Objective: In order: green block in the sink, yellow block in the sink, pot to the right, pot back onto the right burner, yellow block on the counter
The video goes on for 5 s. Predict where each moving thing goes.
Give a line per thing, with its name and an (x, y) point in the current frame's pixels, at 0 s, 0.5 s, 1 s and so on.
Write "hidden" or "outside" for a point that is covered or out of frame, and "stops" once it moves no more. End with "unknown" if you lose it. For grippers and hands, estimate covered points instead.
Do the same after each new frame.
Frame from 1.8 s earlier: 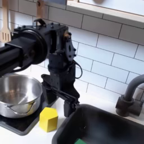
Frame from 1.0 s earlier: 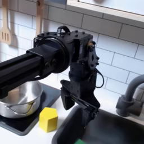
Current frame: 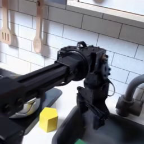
gripper: (92, 116) (92, 134) (82, 143) outside outside outside outside outside outside outside outside

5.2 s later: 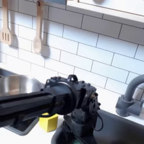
green block: (78, 143) (78, 143) hidden hidden hidden hidden hidden hidden hidden (84, 143) (83, 143)
gripper: outside outside outside outside outside outside outside outside (92, 143) (90, 137) (85, 136)

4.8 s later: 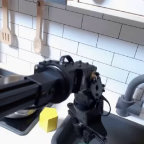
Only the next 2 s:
gripper: (87, 135) (83, 137) (84, 132) (81, 114) (62, 107)

